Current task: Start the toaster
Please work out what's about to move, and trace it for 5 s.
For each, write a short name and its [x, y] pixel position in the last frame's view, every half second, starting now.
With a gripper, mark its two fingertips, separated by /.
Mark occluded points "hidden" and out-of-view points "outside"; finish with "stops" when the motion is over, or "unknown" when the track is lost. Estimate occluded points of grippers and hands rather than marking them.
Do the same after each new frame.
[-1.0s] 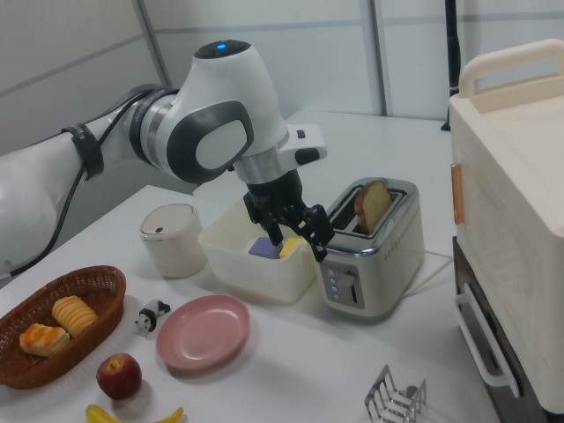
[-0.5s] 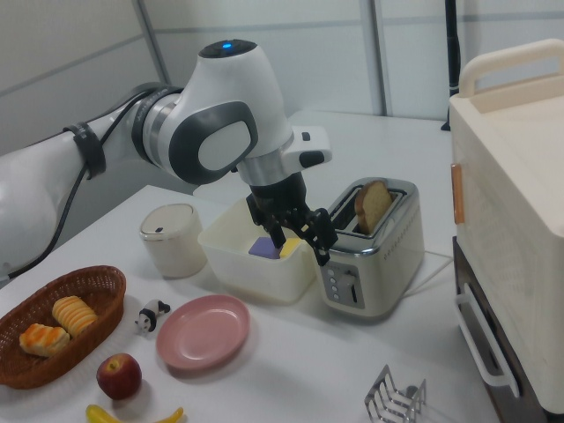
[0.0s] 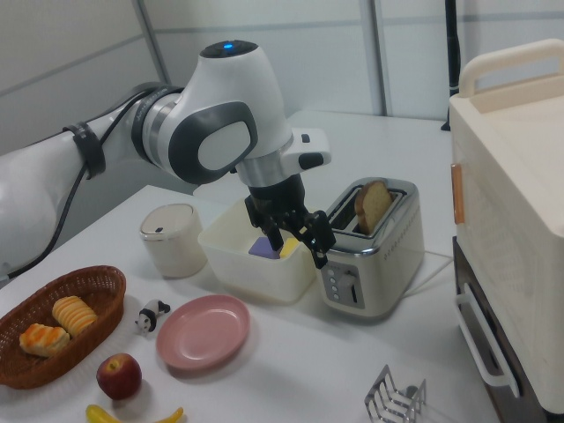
slice of bread: [373, 208] [373, 208] [373, 208] [373, 208] [373, 208] [373, 208] [373, 208] [373, 208] [373, 210] [374, 217] [375, 221]
gripper: [322, 264]/[282, 249] [322, 264]/[281, 249] [323, 263]/[281, 251] [314, 265]/[292, 258] [301, 266]/[301, 266] [307, 272]/[307, 272] [327, 269]/[327, 268] [344, 271]/[344, 271] [354, 281]/[353, 281] [354, 291]/[354, 291] [355, 308]/[354, 308]

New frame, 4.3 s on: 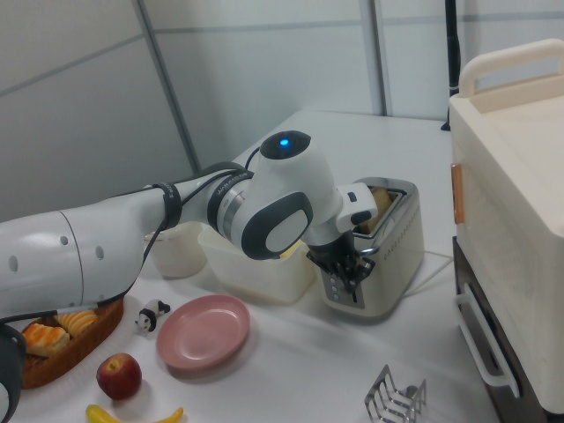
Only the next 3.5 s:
gripper: [354, 288]/[353, 288] [355, 301]/[354, 301] [355, 311]/[355, 310] [355, 309]/[355, 309] [358, 305]/[356, 304] [365, 289]/[354, 286] [357, 263]/[339, 258] [348, 250]/[313, 242]

